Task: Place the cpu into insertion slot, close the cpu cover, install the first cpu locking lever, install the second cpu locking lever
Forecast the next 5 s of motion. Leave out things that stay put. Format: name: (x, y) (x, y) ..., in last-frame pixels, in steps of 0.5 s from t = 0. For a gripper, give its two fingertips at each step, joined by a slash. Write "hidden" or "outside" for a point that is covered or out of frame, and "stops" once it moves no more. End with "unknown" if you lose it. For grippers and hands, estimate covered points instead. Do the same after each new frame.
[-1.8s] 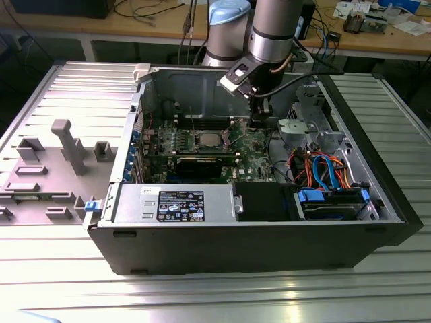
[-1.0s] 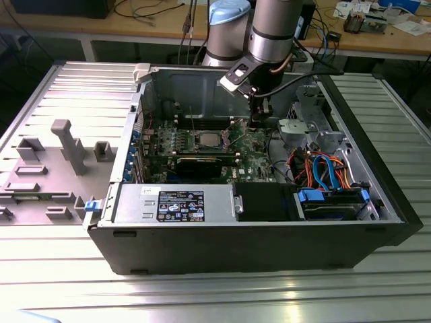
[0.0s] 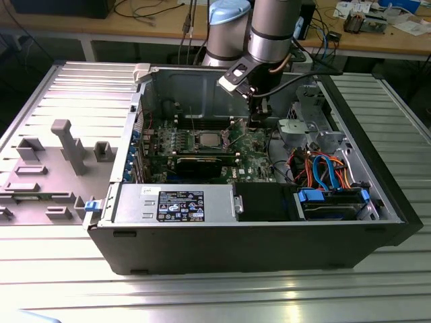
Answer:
gripper: (252, 126)/(252, 126) (250, 126)/(250, 126) (249, 126)/(249, 126) (248, 126)/(248, 126) (248, 126)/(248, 126) (247, 126)/(247, 126) (247, 126)/(247, 126) (246, 126)/(246, 126) (244, 126)/(244, 126) stops

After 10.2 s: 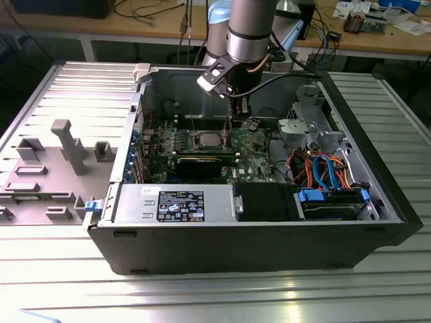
metal CPU socket cover: (226, 129) (226, 129) (225, 129) (216, 134) (210, 137) stops
gripper: (235, 126)/(235, 126) (235, 126)/(235, 126) (234, 126)/(233, 126) (232, 126)/(232, 126) (231, 126)/(231, 126) (231, 126)/(231, 126) (227, 126)/(227, 126) (222, 127)/(222, 127) (222, 127)/(221, 127) (217, 129)/(217, 128) (210, 132)/(210, 132)

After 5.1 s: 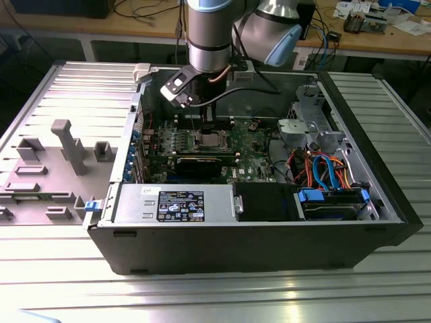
gripper: (208, 132)/(208, 132) (204, 134)/(204, 134) (201, 136)/(201, 136) (200, 138)/(200, 138) (199, 140)/(199, 140) (199, 139)/(199, 139) (200, 137)/(200, 137) (201, 137)/(201, 137) (209, 138)/(209, 137) (212, 138)/(212, 138) (212, 138)/(212, 138)

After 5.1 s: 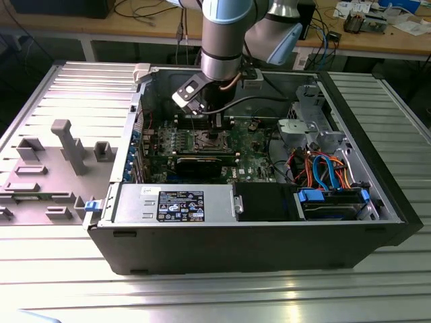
gripper: (212, 138)/(212, 138) (213, 137)/(213, 136) (213, 134)/(213, 134) (213, 131)/(213, 131) (213, 129)/(213, 129) (214, 126)/(214, 126) (214, 122)/(214, 122) stops

